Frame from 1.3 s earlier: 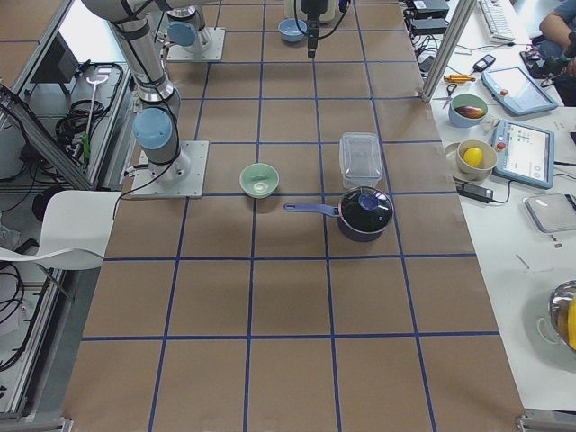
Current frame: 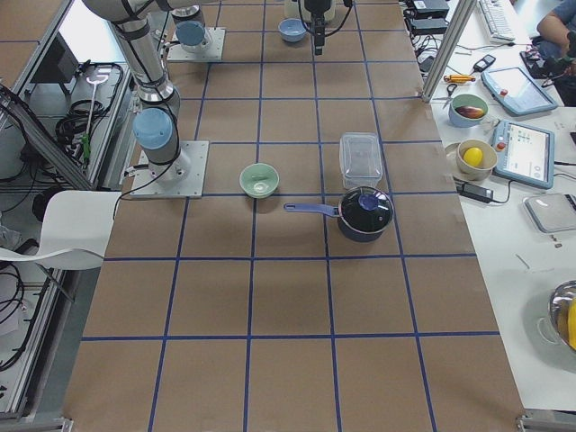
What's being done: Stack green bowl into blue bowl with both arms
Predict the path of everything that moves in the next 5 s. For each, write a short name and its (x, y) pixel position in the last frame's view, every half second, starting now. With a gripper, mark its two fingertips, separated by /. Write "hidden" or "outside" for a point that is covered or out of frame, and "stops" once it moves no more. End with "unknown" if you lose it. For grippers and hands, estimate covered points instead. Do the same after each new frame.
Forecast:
blue bowl: (292, 31) (292, 31) (292, 31) (295, 30) (300, 46) (303, 70) (303, 83) (304, 90) stops
left gripper: outside outside outside (294, 38)/(294, 35) (301, 54)/(301, 51) (306, 75)/(306, 72) (312, 80)/(311, 76) outside outside outside outside
right gripper: (319, 55)/(319, 51) (319, 55)/(319, 51) (319, 55)/(319, 51) (319, 55)/(319, 51) (319, 55)/(319, 51) (319, 55)/(319, 51) (319, 55)/(319, 51) (318, 60)/(318, 56) (311, 86)/(310, 81) (295, 136)/(294, 130) (280, 186)/(278, 179)

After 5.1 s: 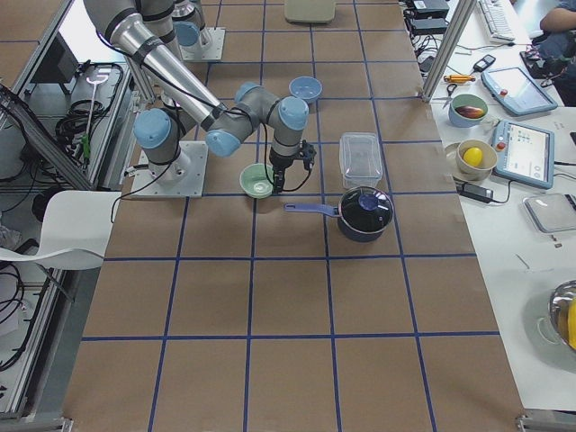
green bowl: (259, 180) (257, 180) (256, 179) (262, 165) (279, 134) (295, 103) (305, 85) stops
right gripper: (278, 193)/(275, 186) (271, 193)/(269, 188) (264, 193)/(263, 189) (267, 178)/(267, 174) (282, 145)/(282, 141) (297, 111)/(297, 108) (308, 91)/(308, 87) (312, 91)/(312, 85) (314, 82)/(314, 77) (315, 73)/(315, 68) (317, 65)/(317, 60)

